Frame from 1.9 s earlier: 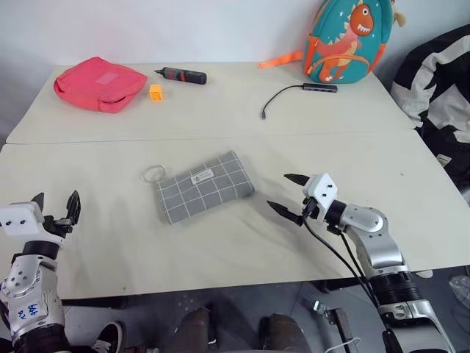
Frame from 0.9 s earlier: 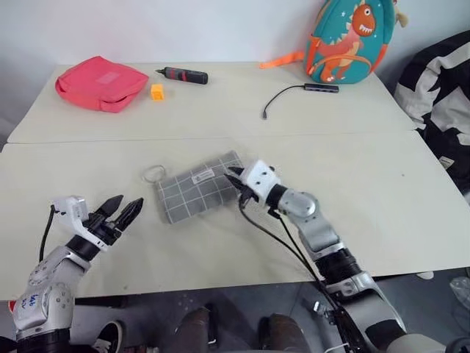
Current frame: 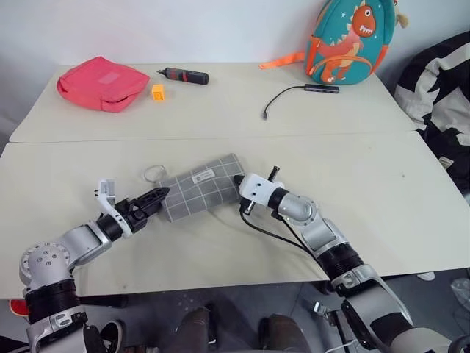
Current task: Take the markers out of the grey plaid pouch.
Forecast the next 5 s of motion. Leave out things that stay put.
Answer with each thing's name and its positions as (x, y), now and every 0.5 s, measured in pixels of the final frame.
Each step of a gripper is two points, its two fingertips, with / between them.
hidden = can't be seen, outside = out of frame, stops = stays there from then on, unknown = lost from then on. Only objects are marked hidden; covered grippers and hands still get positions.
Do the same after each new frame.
grey plaid pouch: (203, 188) (203, 186) (196, 175) (207, 166) (226, 169) (234, 174) (238, 174) (235, 173) (220, 175) (203, 177) (196, 180)
left gripper: (164, 193)/(170, 188) (170, 195)/(175, 191) (166, 187)/(169, 184) (176, 181)/(180, 183) (192, 189)/(196, 194) (199, 192)/(202, 196) (207, 188)/(210, 192) (205, 189)/(207, 193) (187, 191)/(190, 194) (170, 188)/(174, 189) (161, 189)/(164, 187)
right gripper: (234, 177)/(236, 184) (233, 177)/(235, 184) (237, 166)/(233, 177) (236, 140)/(220, 166) (224, 153)/(210, 190) (204, 163)/(195, 203) (196, 167)/(192, 188) (201, 166)/(200, 168) (232, 147)/(230, 149) (249, 140)/(248, 143) (257, 136)/(255, 139)

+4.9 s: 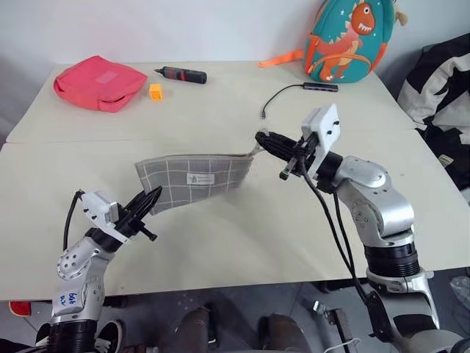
grey plaid pouch: (195, 179) (203, 183) (209, 185) (214, 185) (223, 189) (232, 192) (238, 194) (239, 193) (233, 192) stops
left gripper: (159, 188)/(162, 186) (169, 193)/(172, 192) (176, 196)/(180, 195) (181, 198)/(185, 198) (189, 202)/(193, 202) (198, 205)/(202, 206) (204, 207)/(208, 209) stops
right gripper: (257, 133)/(256, 136) (257, 147)/(255, 151) (272, 149)/(264, 163) (287, 130)/(271, 161) (266, 126)/(253, 159) (243, 153)/(238, 171) (227, 179)/(226, 186) (224, 179)/(221, 197) (223, 178)/(217, 198) (219, 185)/(213, 199) (218, 192)/(216, 203)

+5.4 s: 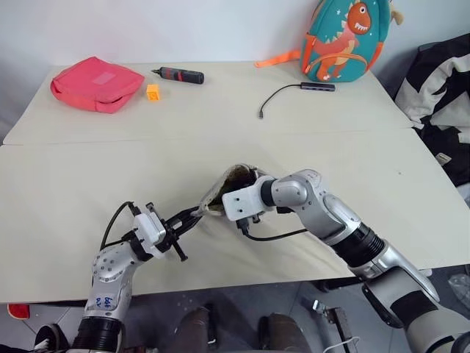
grey plaid pouch: (236, 192) (231, 188) (229, 186) (229, 185) (228, 186) (227, 186) (227, 186) (227, 187) (234, 189) stops
black marker with red cap: hidden (231, 189) (242, 166) (282, 166) (335, 195) (343, 199) (344, 196) hidden hidden hidden (344, 196)
left gripper: (204, 207)/(207, 210) (198, 205)/(202, 206) (196, 204)/(200, 204) (196, 204)/(199, 204) (195, 205)/(198, 205) (195, 205)/(198, 205) (195, 206)/(198, 206) (196, 206)/(199, 206) (202, 210)/(206, 211) (203, 212)/(207, 215) (202, 214)/(205, 218)
right gripper: (217, 199)/(217, 204) (219, 188)/(220, 194) (243, 165)/(242, 174) (290, 167)/(287, 176) (341, 195)/(337, 203) (338, 179)/(328, 194) (312, 124)/(291, 154) (242, 161)/(235, 183) (218, 181)/(214, 201) (211, 190)/(210, 205) (209, 197)/(209, 206)

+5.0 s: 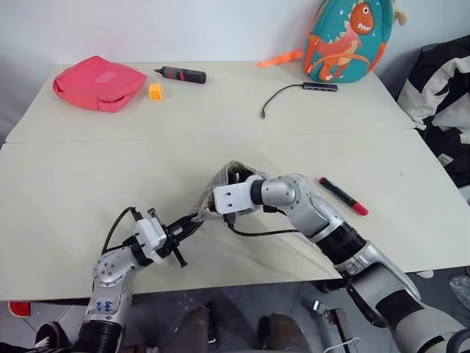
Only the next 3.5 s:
grey plaid pouch: (233, 191) (233, 189) (234, 187) (234, 186) (218, 179) (202, 174) (179, 173) (145, 175)
green highlighter: hidden hidden hidden (244, 188) (290, 199) (316, 208) (313, 211) (311, 210)
left gripper: (202, 214)/(205, 218) (200, 211)/(204, 216) (199, 209)/(202, 213) (198, 207)/(201, 211) (187, 200)/(191, 201) (174, 193)/(178, 192) (150, 193)/(160, 192) (117, 203)/(144, 203)
right gripper: (209, 197)/(209, 206) (219, 192)/(219, 202) (233, 185)/(232, 198) (247, 177)/(246, 193) (286, 191)/(283, 204) (300, 180)/(292, 197) (279, 158)/(267, 184) (265, 174)/(254, 201)

